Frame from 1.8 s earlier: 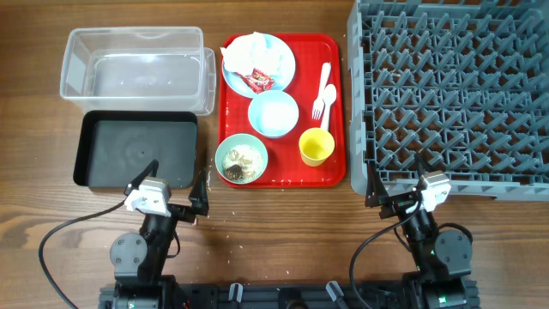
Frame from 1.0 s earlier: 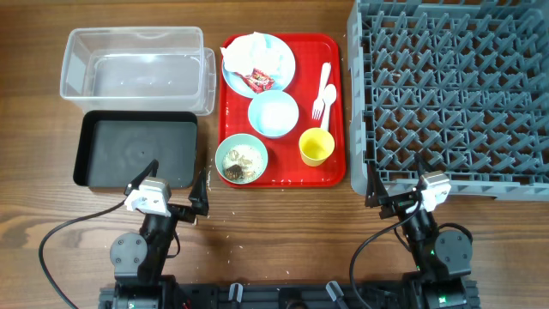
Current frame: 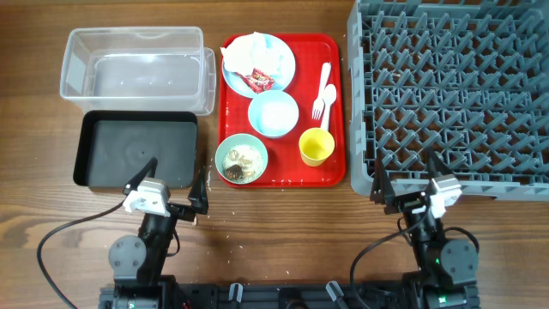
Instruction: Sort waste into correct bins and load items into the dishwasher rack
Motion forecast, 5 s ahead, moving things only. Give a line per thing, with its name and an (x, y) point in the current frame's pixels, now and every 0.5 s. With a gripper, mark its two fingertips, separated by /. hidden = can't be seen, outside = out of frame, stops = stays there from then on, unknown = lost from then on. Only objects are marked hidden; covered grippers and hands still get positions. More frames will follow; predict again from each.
crumpled white napkin: (250, 55) (250, 55) (250, 55) (250, 55) (250, 55) hidden hidden hidden hidden (176, 76) (176, 76)
red wrapper: (256, 81) (256, 81) (256, 81) (256, 81) (255, 82) (250, 84) (246, 86) (186, 73) (160, 79) (146, 88) hidden
robot's left gripper: (157, 160)/(202, 167) (147, 143)/(198, 158) (176, 61)/(223, 76) (237, 39)/(277, 53) (236, 53)/(273, 46) (238, 65)/(271, 61) (252, 70)/(252, 70) (196, 34)/(196, 34) (150, 64)/(181, 49) (188, 70)/(220, 61) (261, 143)/(282, 142)
robot's right gripper: (385, 150)/(428, 148) (393, 137)/(442, 133) (382, 80)/(434, 76) (360, 94)/(407, 91) (359, 97)/(406, 95) stops

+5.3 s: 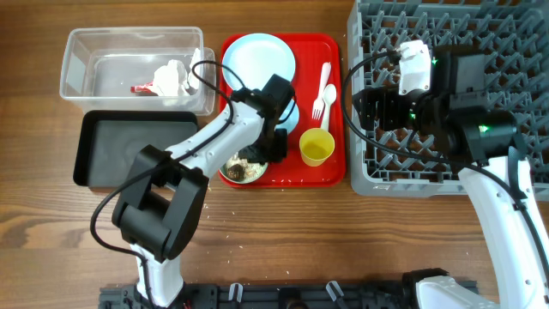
green bowl: (241, 159) (241, 157) (198, 143) (154, 129) (148, 117) (155, 128) (193, 136) (223, 144) (238, 156) stops
rice and food scraps: (241, 164) (243, 162) (191, 159) (140, 156) stops
yellow cup: (317, 147) (317, 147) (317, 147) (317, 147) (317, 147) (317, 147) (317, 147) (317, 147) (317, 147) (313, 136) (308, 122)
robot's left gripper: (266, 159)/(276, 159) (267, 155)/(267, 155) (204, 122)/(205, 122) (152, 118)/(152, 118) (131, 101)/(130, 101) (148, 112)/(148, 112) (178, 108)/(178, 108) (265, 151)/(265, 151) (264, 137)/(284, 138) (290, 130)/(310, 134) (305, 145)/(305, 145)

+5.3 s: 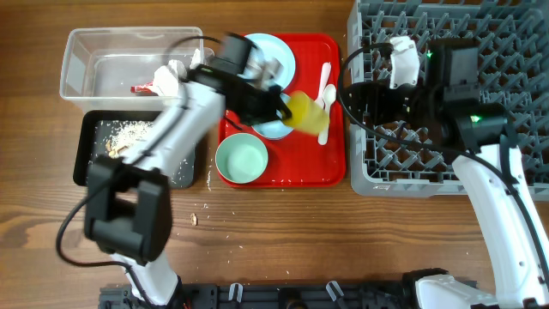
yellow cup: (305, 113) (296, 92) (311, 83) (341, 82) (364, 93) (378, 125) (388, 149) stops
robot's left gripper: (292, 116)/(292, 116) (281, 90)/(281, 90) (283, 90)/(283, 90) (283, 92)/(283, 88) (266, 99)/(274, 94) (256, 108)/(271, 104) (255, 108)/(270, 104) (250, 97)/(266, 94) (188, 88)/(206, 82) (179, 87)/(198, 80) (168, 89)/(209, 74)
robot's right gripper: (340, 95)/(381, 94) (298, 84)/(318, 80) (285, 94)/(298, 89) (294, 83)/(305, 80) (381, 107)/(406, 120) (394, 139)/(423, 150) (385, 144)/(419, 156) (356, 95)/(387, 103) (307, 113)/(324, 116) (299, 121)/(313, 124) (309, 124)/(309, 124)

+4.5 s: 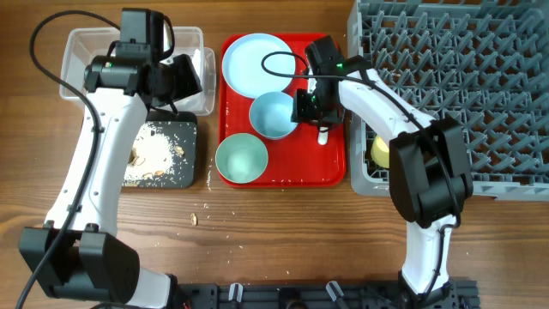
green bowl: (241, 159) (241, 159) (241, 159) (241, 159) (241, 159) (241, 159) (242, 158) (244, 157) (251, 150) (292, 119) (411, 60)
light blue bowl: (274, 114) (280, 119) (371, 22) hidden hidden (384, 33) (379, 47) stops
robot's left gripper: (179, 87)/(198, 80) (168, 89)/(209, 74) stops
robot's right gripper: (299, 121)/(313, 124) (309, 124)/(309, 124) (419, 27)/(420, 27) (424, 8)/(424, 8) (419, 18)/(419, 19) (372, 32)/(406, 29) (305, 83)/(340, 78) (263, 153)/(288, 154) (279, 156)/(282, 157) (331, 108)/(331, 108) (463, 75)/(464, 75)

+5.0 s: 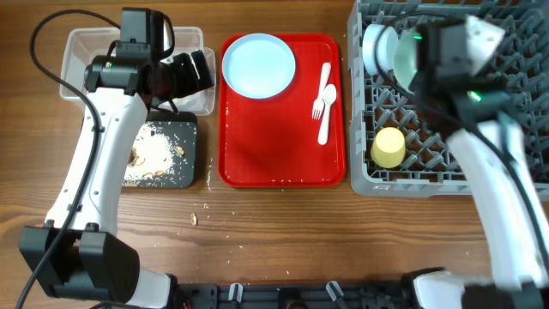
green bowl: (411, 60) hidden hidden (419, 70) (413, 72) (415, 69) (409, 71) (394, 77) (410, 71) (424, 74) (413, 77)
robot's right gripper: (463, 75)/(464, 75) (449, 78)/(449, 78) (449, 67)/(449, 67) (439, 71)/(440, 71) (400, 80)/(418, 76) (383, 86)/(414, 84) (422, 72)/(448, 93) (415, 96)/(416, 96) (463, 79)/(463, 79) (441, 60)/(442, 59) (424, 62)/(424, 62)

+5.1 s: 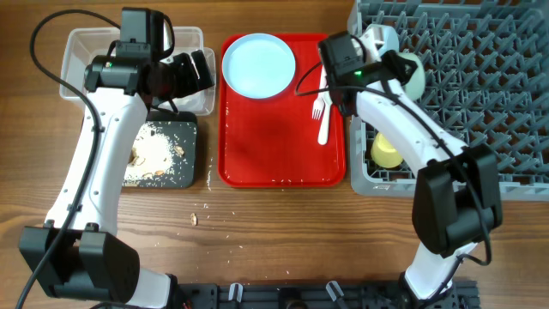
green bowl: (409, 77) (390, 86) hidden (383, 94) (383, 94) (383, 94) (383, 94) (383, 94) (383, 94) (383, 94) hidden
light blue plate: (258, 66) (258, 66) (258, 66) (258, 66) (257, 78) (279, 82) (385, 14) (429, 33) (422, 50) (431, 50) (432, 50)
robot's right gripper: (414, 64)/(417, 62) (376, 75)/(404, 54) (278, 62)/(312, 56) (286, 83)/(301, 90) (289, 101)/(291, 102) (311, 90)/(312, 90) (484, 19)/(485, 19) (484, 37)/(484, 37) (435, 52)/(481, 52) (351, 40)/(387, 47) (309, 96)/(335, 100)

